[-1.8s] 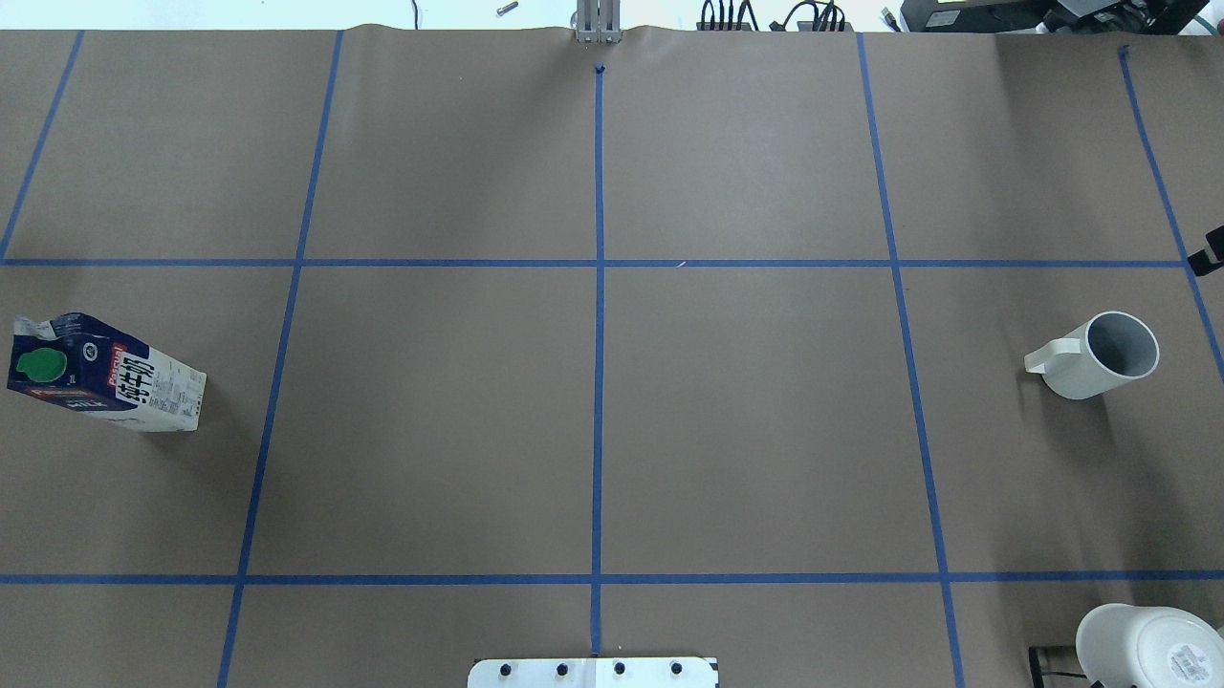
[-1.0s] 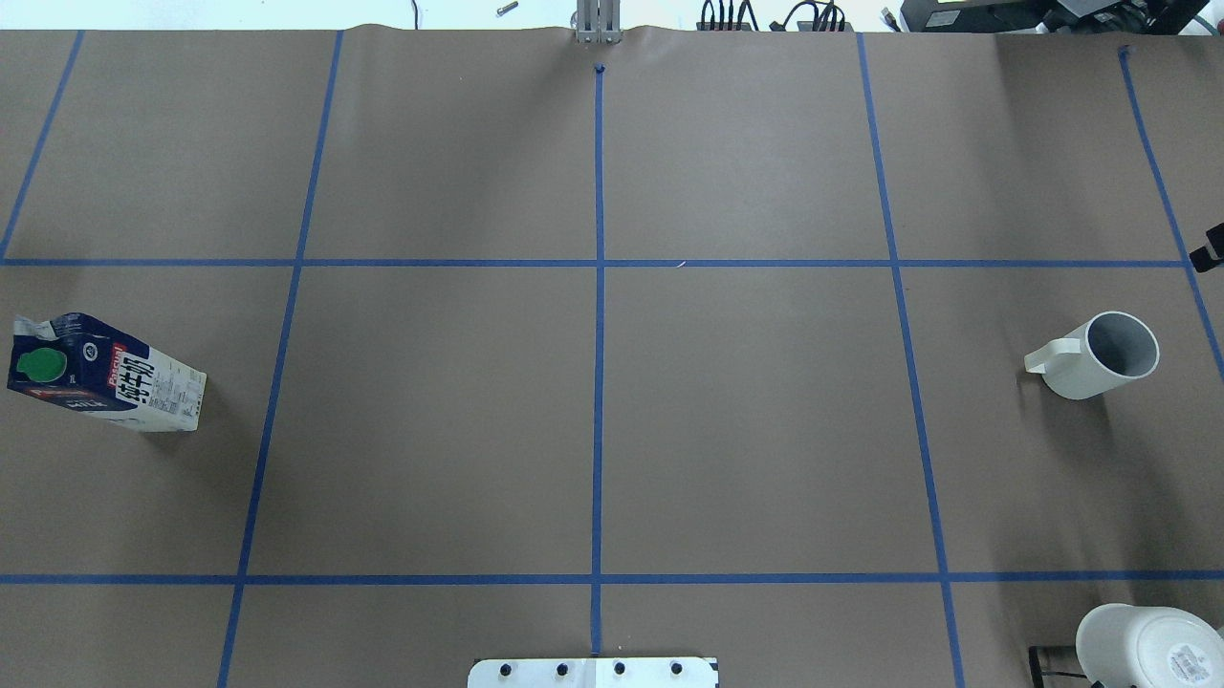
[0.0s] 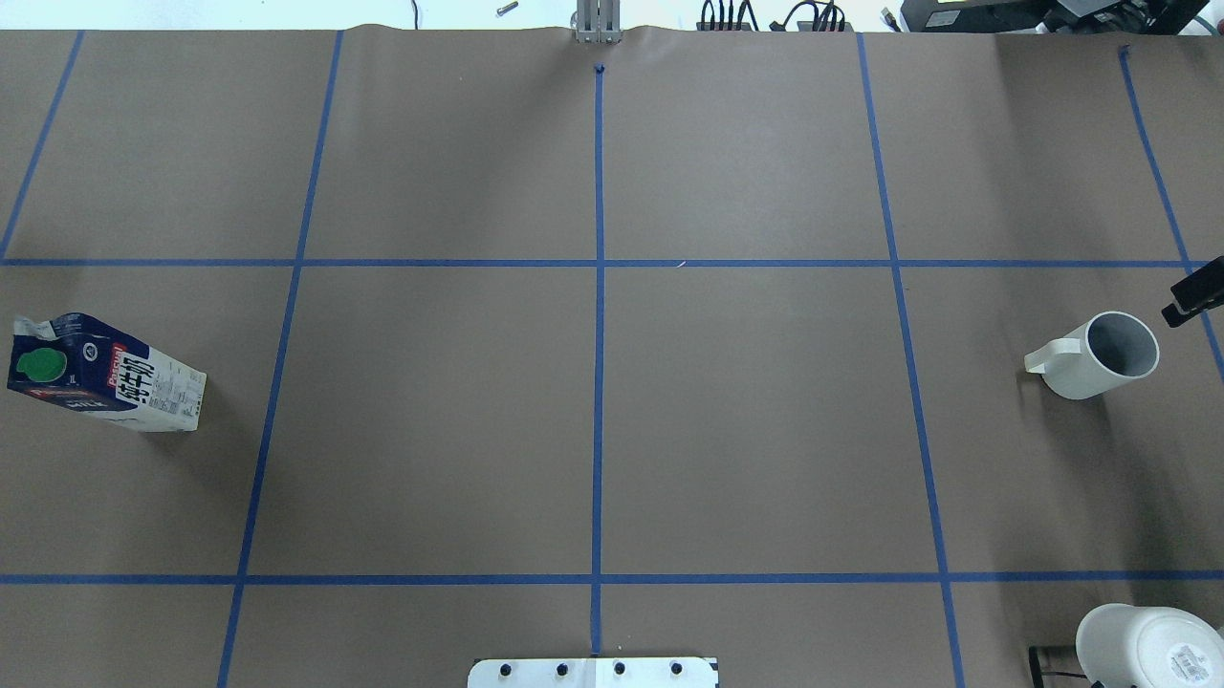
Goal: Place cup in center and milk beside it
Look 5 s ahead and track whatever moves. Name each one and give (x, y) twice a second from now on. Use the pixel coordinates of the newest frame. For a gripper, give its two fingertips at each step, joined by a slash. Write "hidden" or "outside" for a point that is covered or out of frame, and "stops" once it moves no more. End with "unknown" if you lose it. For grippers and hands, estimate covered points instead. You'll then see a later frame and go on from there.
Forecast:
white mug: (1096, 355) (1096, 355) (1096, 355) (1096, 355) (1095, 355) (1080, 349) (1065, 343) (975, 298) (835, 245) (686, 213) (650, 223)
robot's right gripper: (1170, 318)/outside (1144, 326)/(1222, 333) (1126, 340)/(1206, 349) (1121, 350)/(1195, 358) (1115, 351)/(1189, 360) (1096, 350)/(1162, 361) (1094, 352)/(1112, 357) (1055, 313)/(1059, 314) (859, 242)/(863, 242) (696, 202)/(700, 201) (641, 218)/(645, 217)

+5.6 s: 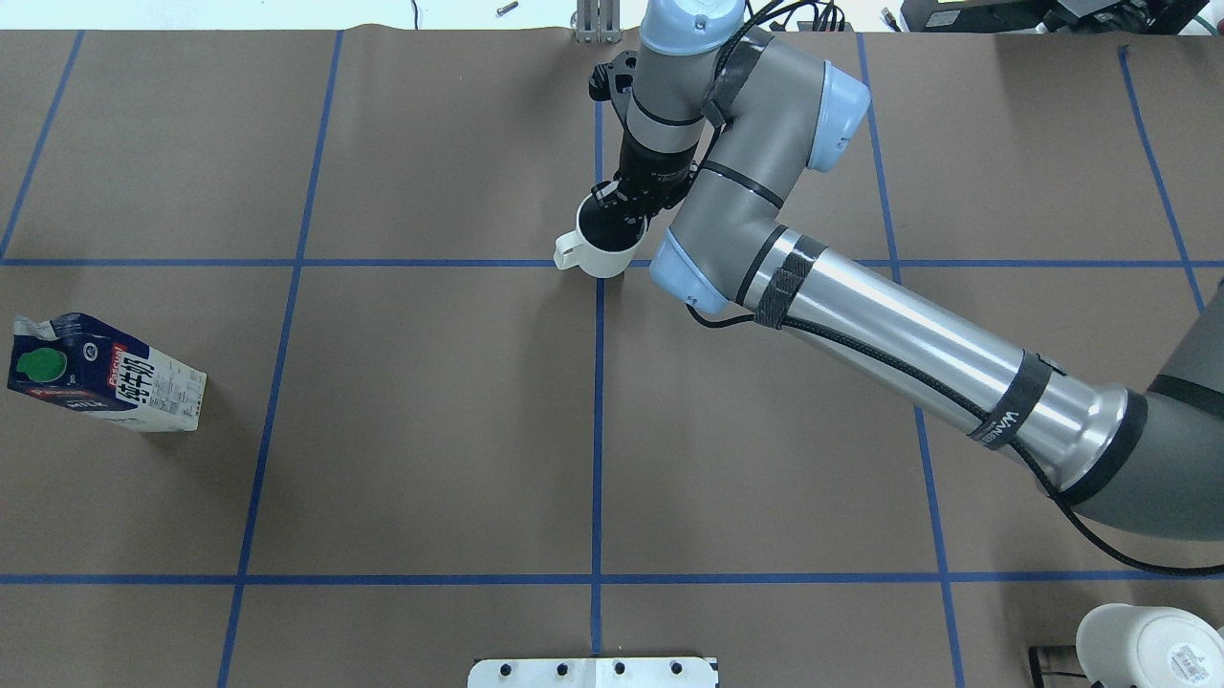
robot's left gripper: outside outside outside/(3, 237) outside/(22, 239) outside/(87, 262) outside/(88, 301) outside/(84, 316) (2, 327)/(90, 317) (10, 331)/(98, 320) (28, 337)/(114, 328) (39, 353)/(125, 346)
robot's right gripper: (635, 228)/(638, 227) (617, 233)/(650, 223) (639, 150)/(706, 138) (860, 143)/(932, 142) (1061, 218)/(1141, 219) (1082, 234)/(1164, 235) (1075, 240)/(1155, 241) (1075, 242)/(1156, 242) (1076, 243)/(1156, 243) (1076, 243)/(1157, 243) (1116, 247)/(1200, 249)

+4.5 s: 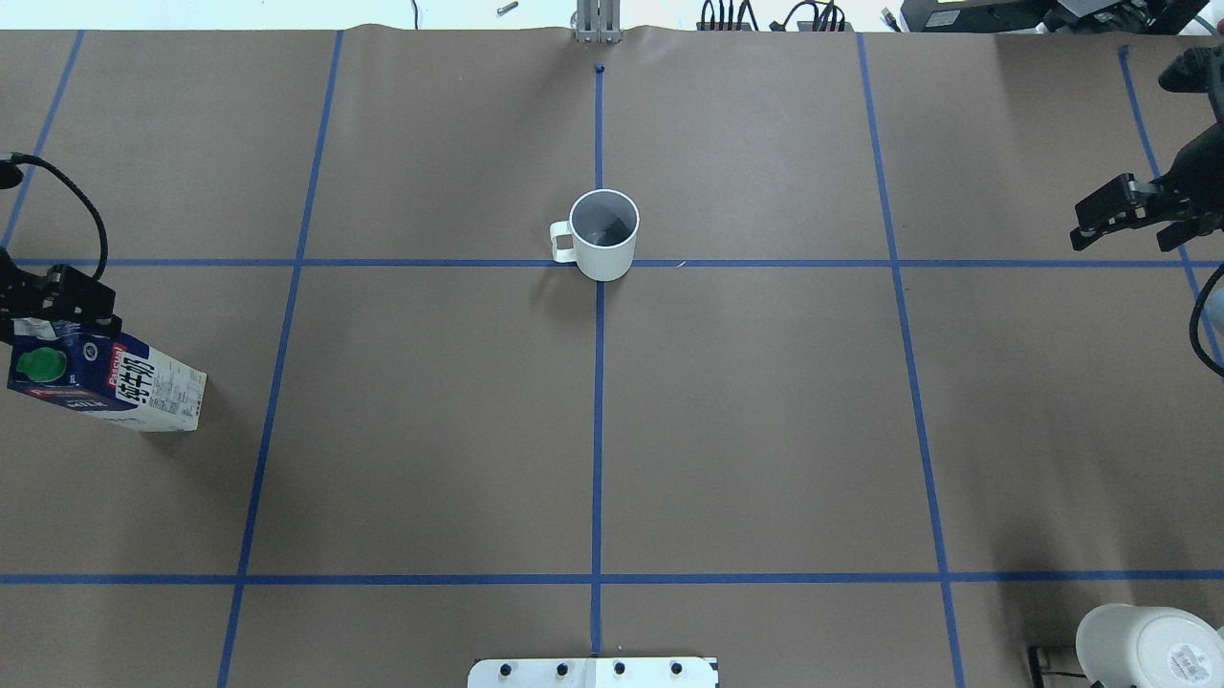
blue and white milk carton: (107, 375) (107, 375) (107, 375) (107, 375) (169, 322) (268, 237) (372, 156) (498, 137) (543, 150) (546, 157) (548, 163)
robot's left gripper: (28, 337)/(115, 328) (39, 353)/(125, 346) (34, 364)/(119, 359) (41, 366)/(118, 362) (69, 351)/(126, 349) (152, 246)/(210, 242) (339, 127)/(392, 125) (464, 110)/(513, 107) (512, 133)/(560, 131) (503, 133)/(578, 129) (442, 88)/(524, 79)
robot's right gripper: (1076, 243)/(1157, 243) (1117, 247)/(1202, 249) (1140, 254)/outside (1142, 255)/outside (1142, 254)/outside (1167, 253)/outside (1211, 263)/outside stops

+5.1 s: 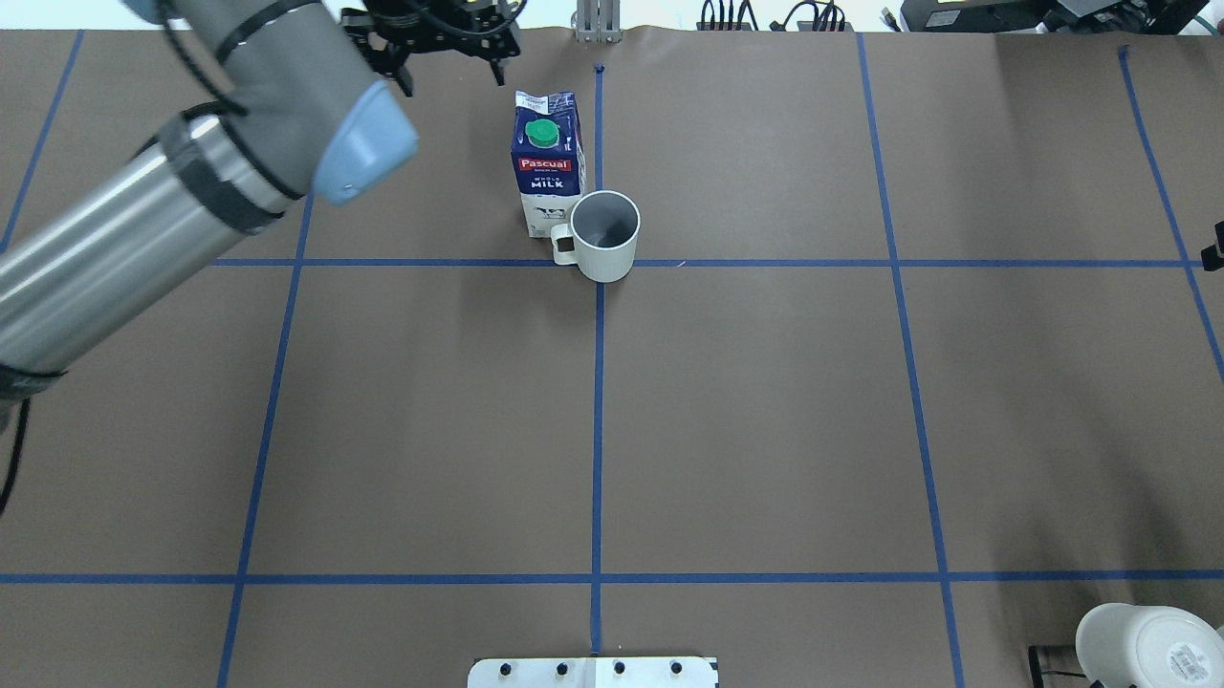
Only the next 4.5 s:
robot's left gripper: (410, 89)/(493, 80) (120, 110)/(213, 116) outside/(3, 162) outside outside outside outside outside outside outside
robot's right gripper: (1209, 263)/outside (1196, 256)/outside (1183, 252)/outside (1179, 250)/outside (1185, 257)/outside stops

